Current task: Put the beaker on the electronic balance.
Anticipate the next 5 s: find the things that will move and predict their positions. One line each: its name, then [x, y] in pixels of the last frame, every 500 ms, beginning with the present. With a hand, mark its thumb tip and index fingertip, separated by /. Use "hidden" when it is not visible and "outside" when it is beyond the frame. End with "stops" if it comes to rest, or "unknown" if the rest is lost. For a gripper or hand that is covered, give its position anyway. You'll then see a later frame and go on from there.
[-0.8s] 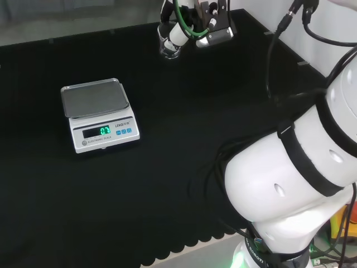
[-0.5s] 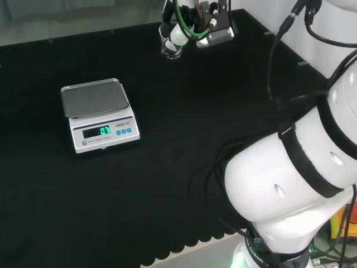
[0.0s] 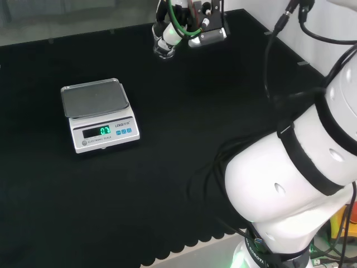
clear glass beaker: [163, 41] [150, 48] [133, 51] [109, 54] [92, 67] [91, 79] [88, 82] [91, 86] [92, 88] [90, 89] [89, 89]
black and white robot hand: [159, 52]/[158, 32] [148, 58]/[145, 39] [132, 60]/[128, 43] [108, 64]/[104, 46] [92, 77]/[86, 59] [91, 87]/[85, 70] [89, 90]/[83, 74] [92, 93]/[86, 77] [92, 94]/[87, 78] [88, 89]/[86, 73] [85, 83]/[84, 65]

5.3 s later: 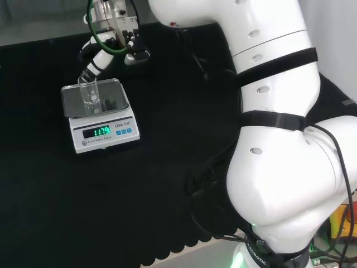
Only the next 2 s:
black and white robot hand: [83, 80]/[81, 58] [102, 65]/[98, 46] [148, 39]/[140, 21] [179, 16]/[177, 4] [199, 8]/[201, 0]

